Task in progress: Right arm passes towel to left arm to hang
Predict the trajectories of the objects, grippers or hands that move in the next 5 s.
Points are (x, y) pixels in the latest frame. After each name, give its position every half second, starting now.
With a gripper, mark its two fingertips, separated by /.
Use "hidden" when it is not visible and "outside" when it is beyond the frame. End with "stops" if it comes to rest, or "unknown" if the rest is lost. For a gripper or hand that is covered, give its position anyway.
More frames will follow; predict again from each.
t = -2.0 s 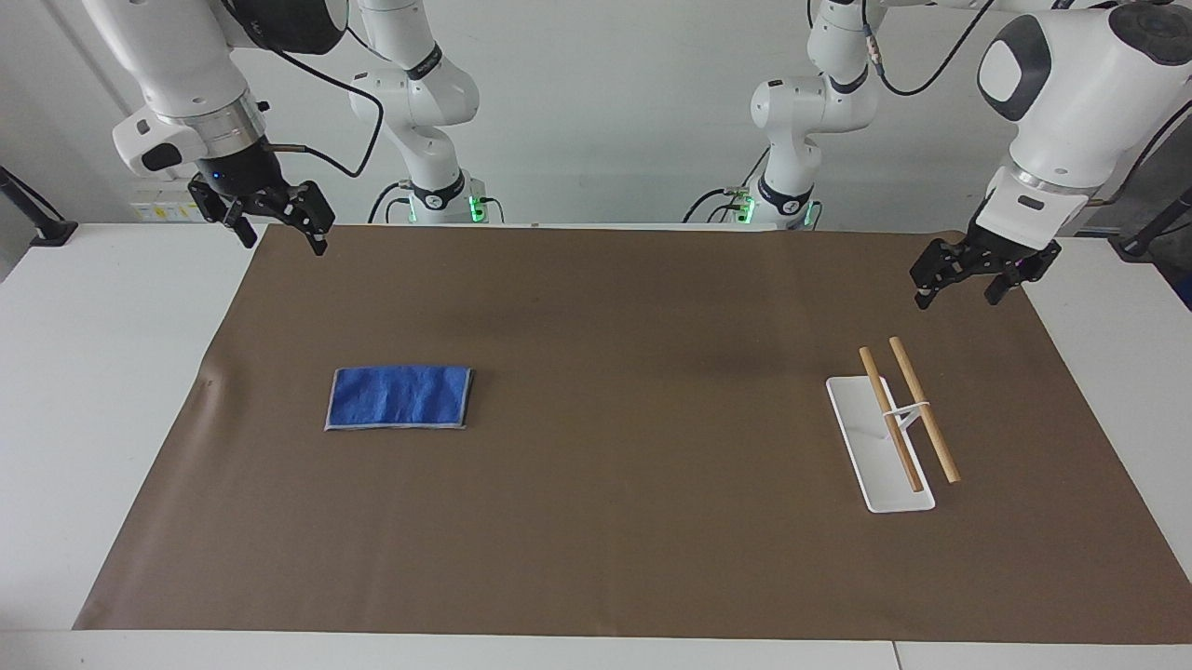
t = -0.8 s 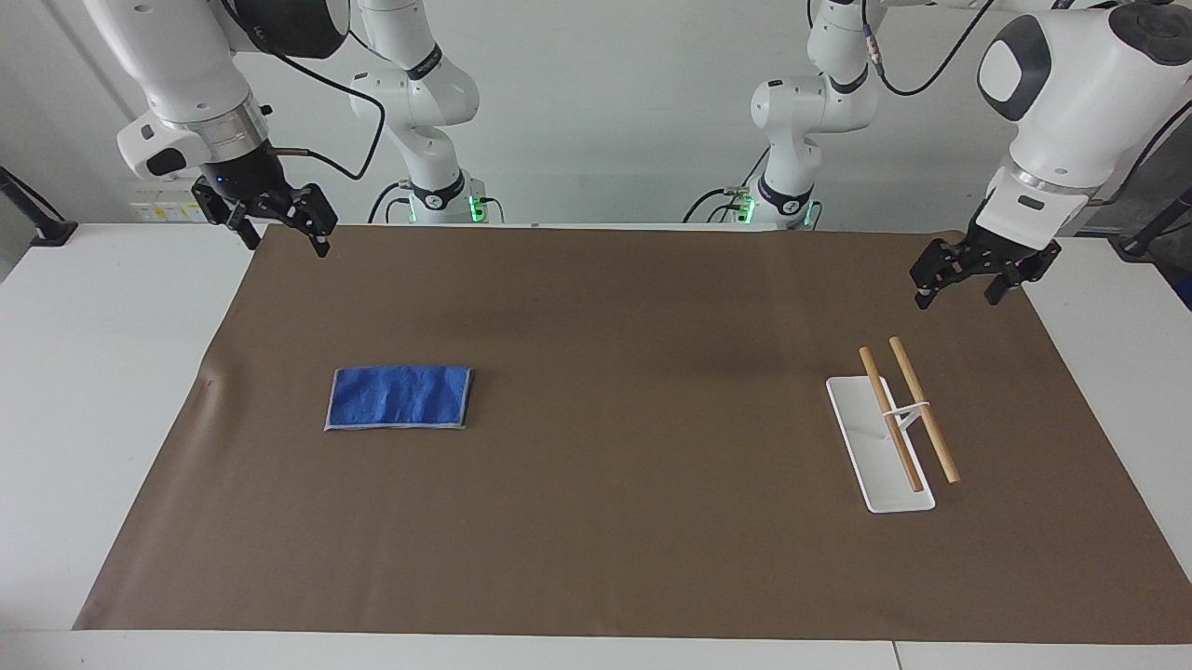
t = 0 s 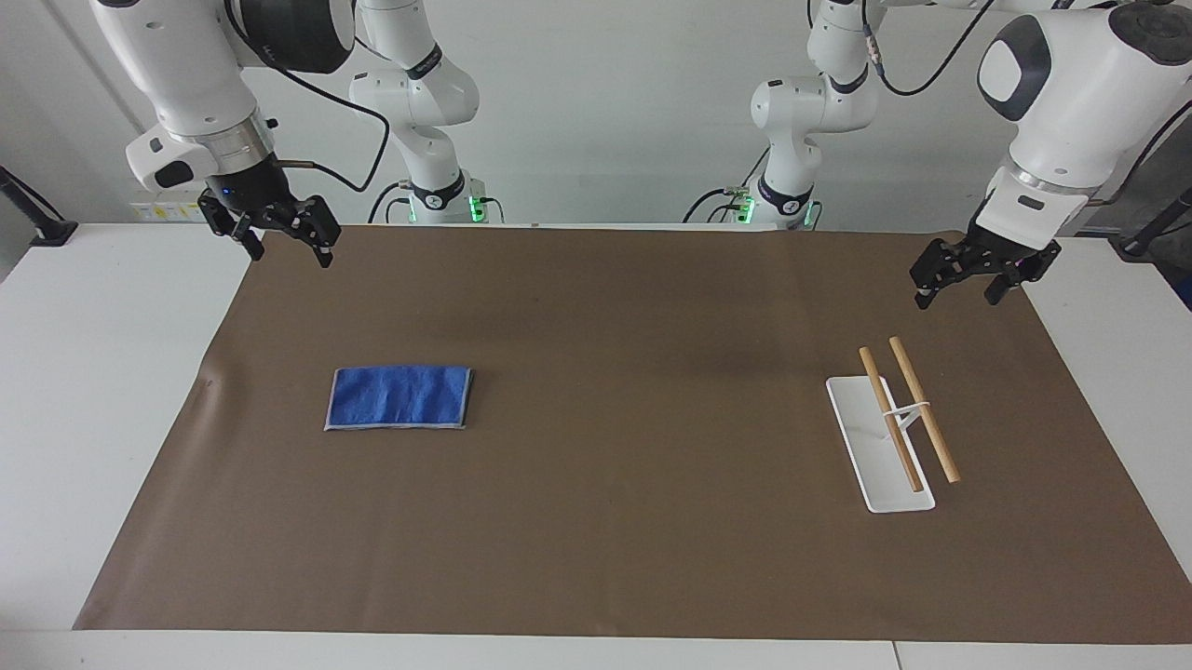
blue towel: (399, 396) (399, 396) (399, 396) (399, 396) (399, 396) (400, 400) (424, 401) (457, 397) (533, 390) (644, 369) (701, 349)
robot's right gripper: (261, 255)/(325, 262) (281, 309)/(343, 315) (344, 388)/(399, 387) (352, 396)/(403, 390) (360, 399)/(408, 393) (380, 400)/(391, 399) (390, 388)/(392, 388) (434, 379)/(437, 379) (516, 372)/(517, 372) (636, 355)/(637, 355) (687, 331)/(687, 332)

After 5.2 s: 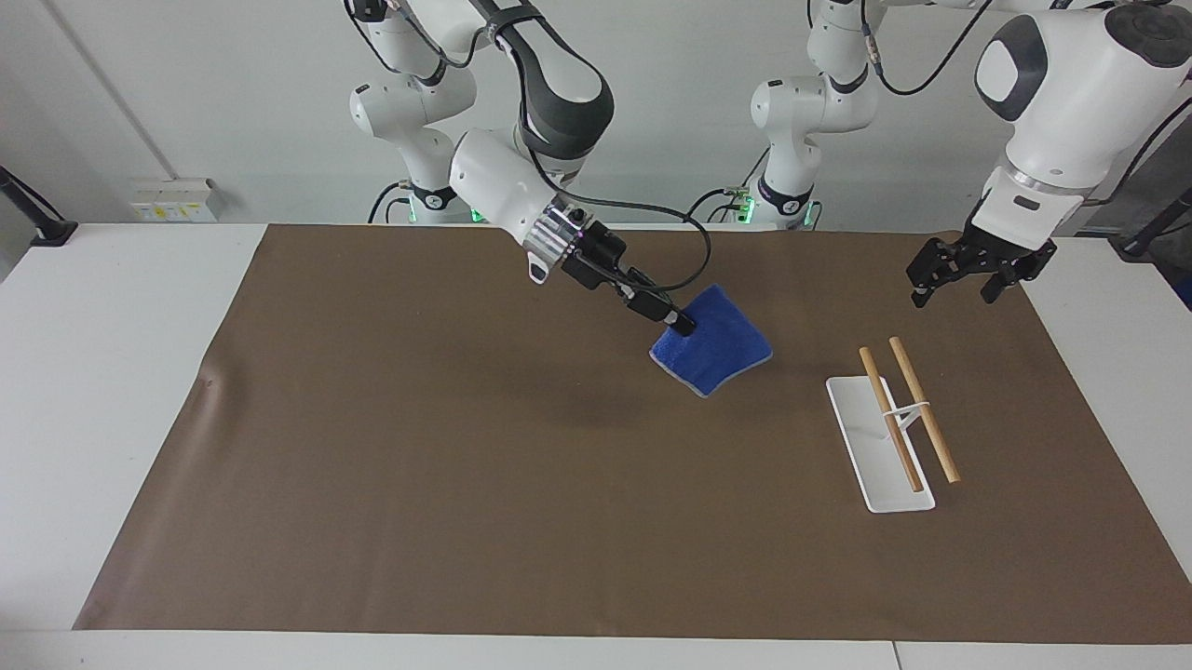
blue towel: (712, 342) (717, 341) (737, 343) (748, 346) (749, 346) (749, 347) (751, 352) (797, 380) (814, 390) (848, 400) (888, 403)
robot's left gripper: (921, 302)/(986, 297) (902, 312)/(944, 284) (878, 343)/(888, 302) (830, 359)/(822, 323) (813, 375)/(799, 342) (805, 375)/(797, 355) (804, 370)/(804, 369) (818, 375)/(818, 374) (836, 380)/(836, 379) (880, 389)/(880, 388) (941, 388)/(941, 387)
robot's right gripper: (691, 330)/(691, 330) (695, 330)/(695, 331) (719, 329)/(719, 330) (728, 334)/(728, 335) (729, 333)/(729, 334) (729, 334)/(729, 335) (728, 334)/(728, 335) (714, 341)/(713, 350) (606, 401)/(629, 401) (481, 438)/(533, 434) (379, 402)/(441, 402)

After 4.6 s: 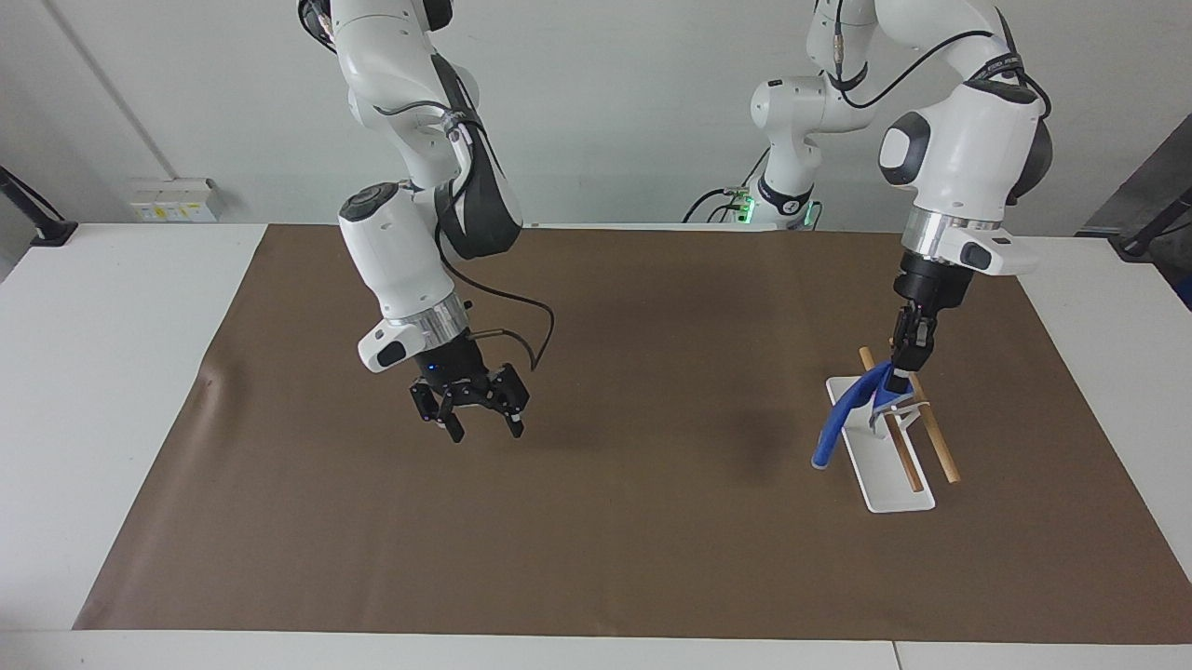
blue towel: (861, 404) (894, 402) (912, 401) (913, 405) (911, 411) (910, 415) stops
robot's left gripper: (896, 390)/(896, 389) (947, 387)/(947, 386) (972, 380)/(972, 379) (982, 380)/(982, 379) (975, 412)/(976, 411) (991, 422)/(991, 421) (972, 443)/(972, 442) (964, 453)/(965, 453) (971, 466)/(979, 439) (992, 443)/(1007, 416) (934, 390)/(963, 367)
robot's right gripper: (462, 438)/(518, 434) (367, 390)/(430, 391) (289, 297)/(351, 305) (253, 268)/(313, 278) (250, 267)/(313, 276) (250, 268)/(313, 276) (251, 268)/(314, 277) (248, 270)/(311, 278) (244, 270)/(308, 279) (246, 269)/(309, 278) (259, 246)/(322, 253)

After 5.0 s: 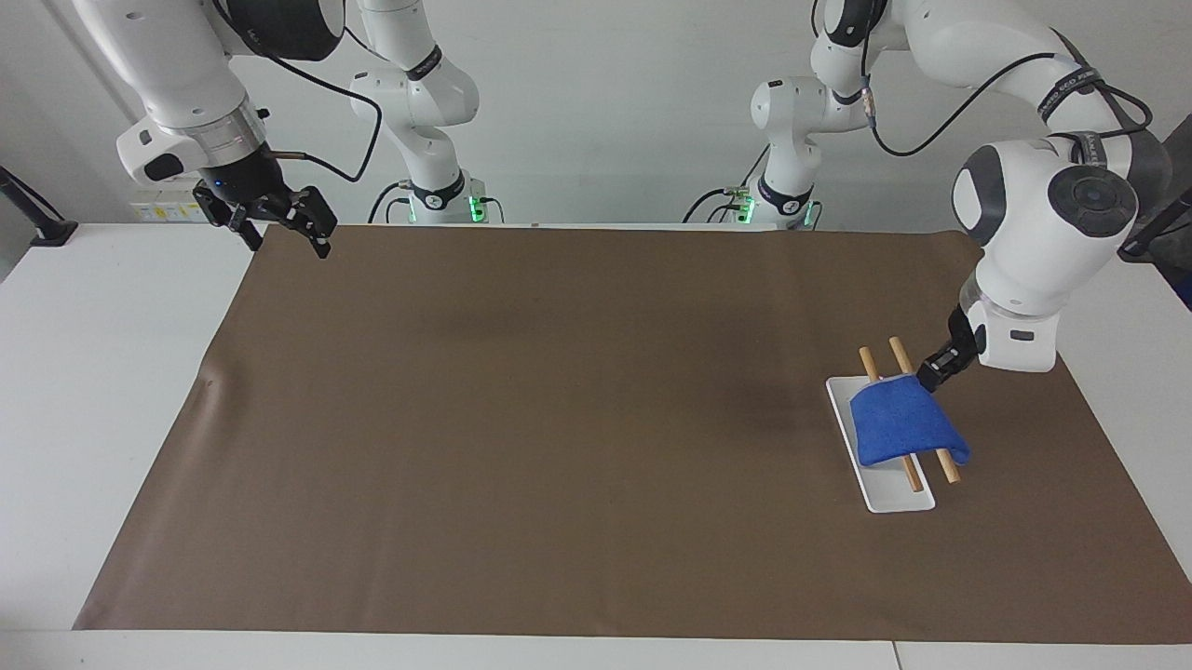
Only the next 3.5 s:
robot's left gripper: (931, 387)/(960, 365) (903, 317)/(937, 302) (905, 255)/(959, 241) (903, 259)/(961, 245) (918, 255)/(981, 250) (927, 263)/(991, 258) stops

